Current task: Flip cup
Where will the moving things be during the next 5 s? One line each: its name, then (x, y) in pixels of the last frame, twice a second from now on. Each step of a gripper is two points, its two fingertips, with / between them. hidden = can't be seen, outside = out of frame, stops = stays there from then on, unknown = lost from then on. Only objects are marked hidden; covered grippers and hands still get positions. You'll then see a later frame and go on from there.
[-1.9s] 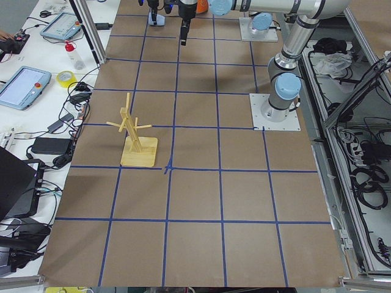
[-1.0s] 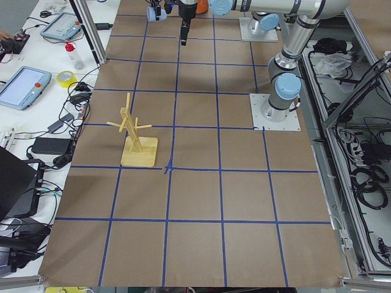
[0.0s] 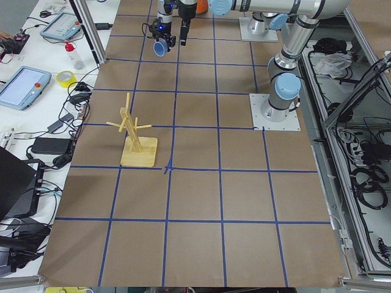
light blue cup: (161, 47) (164, 56) (168, 66) (171, 73) (171, 74) (169, 74) (170, 74) (171, 74) hidden hidden hidden
left gripper: (169, 49)/(156, 43) (172, 57)/(159, 53) (176, 66)/(162, 63) (178, 72)/(164, 71) (179, 72)/(163, 72) (177, 61)/(159, 61) (172, 36)/(154, 35) (170, 20)/(158, 13) outside outside outside
right gripper: (183, 45)/(184, 40) (183, 46)/(184, 41) (183, 47)/(183, 42) (182, 48)/(183, 43) (179, 51)/(180, 46) (172, 60)/(174, 55) (164, 72)/(168, 67) (164, 80)/(168, 75) (167, 79)/(170, 75) (169, 79)/(172, 75) (168, 76)/(170, 73)

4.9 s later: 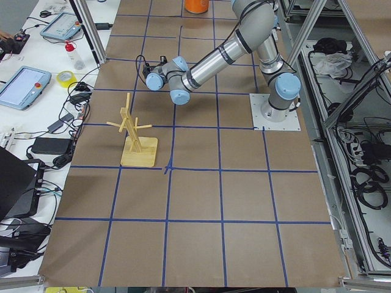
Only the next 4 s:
light blue cup: hidden hidden (143, 91) (146, 100) stops
right gripper: (172, 79)/(173, 75) (155, 80)/(157, 77) (142, 88)/(144, 85) (145, 97)/(147, 94) (145, 87)/(151, 79) (146, 76)/(155, 65) (163, 60)/(169, 51) (174, 48)/(177, 41) (176, 41)/(178, 35)

